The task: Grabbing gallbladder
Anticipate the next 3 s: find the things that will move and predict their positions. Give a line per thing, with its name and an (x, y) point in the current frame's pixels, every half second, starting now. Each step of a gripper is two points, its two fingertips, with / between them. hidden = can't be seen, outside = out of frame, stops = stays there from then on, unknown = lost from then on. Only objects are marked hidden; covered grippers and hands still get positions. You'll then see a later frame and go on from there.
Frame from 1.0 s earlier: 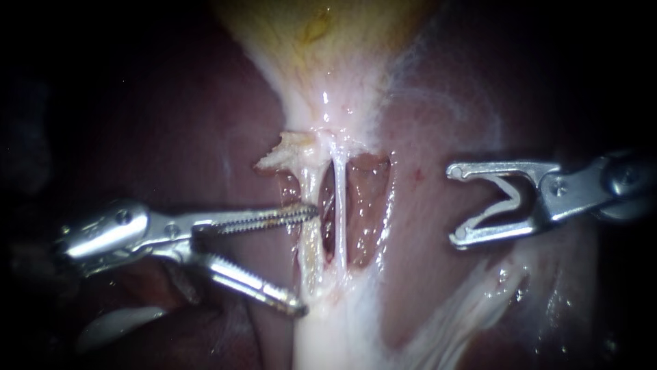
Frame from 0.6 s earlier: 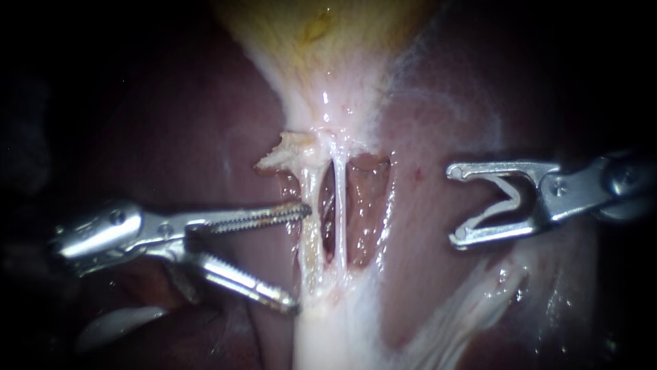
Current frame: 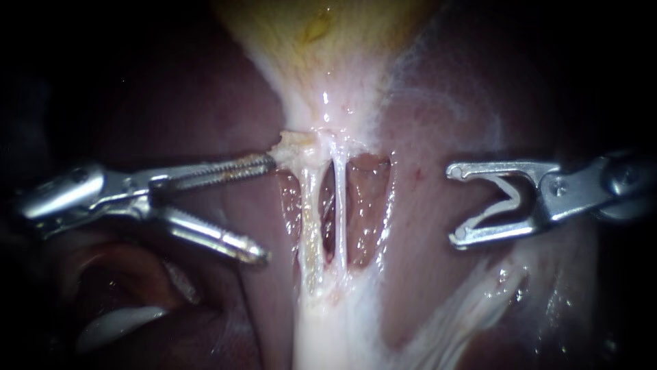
left gripper: (275, 161)/(266, 258) (260, 112)/(260, 203) (293, 120)/(294, 193) (298, 141)/(297, 173) (297, 155)/(295, 161) (273, 139)/(271, 145) (257, 126)/(255, 134)

